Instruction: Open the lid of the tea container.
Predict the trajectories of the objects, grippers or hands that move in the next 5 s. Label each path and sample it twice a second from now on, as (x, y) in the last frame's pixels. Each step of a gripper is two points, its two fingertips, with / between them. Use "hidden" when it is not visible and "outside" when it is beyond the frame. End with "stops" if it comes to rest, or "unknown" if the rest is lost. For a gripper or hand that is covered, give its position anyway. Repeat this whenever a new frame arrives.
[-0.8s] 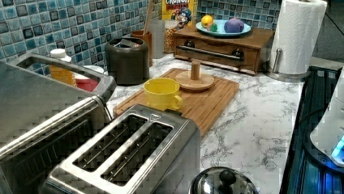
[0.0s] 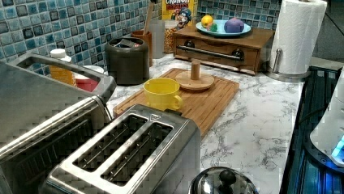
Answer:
black robot gripper: outside (168, 20)/(199, 15) (176, 31)/(203, 28) (181, 41)/(208, 39) (176, 50)/(202, 49) (180, 61)/(206, 59) (183, 69)/(208, 67) (184, 72)/(208, 70) (184, 75)/(207, 73) (186, 78)/(200, 76) (187, 79)/(198, 77)

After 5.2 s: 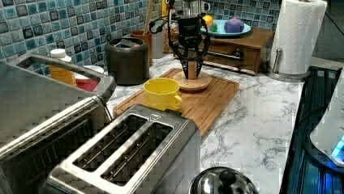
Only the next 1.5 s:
round wooden lid with peg handle: (192, 79) (190, 75) (179, 53) (168, 30)
black robot gripper: (187, 79)/(198, 77) (185, 75)/(196, 73) (174, 52)/(185, 50) (163, 30)/(175, 28)

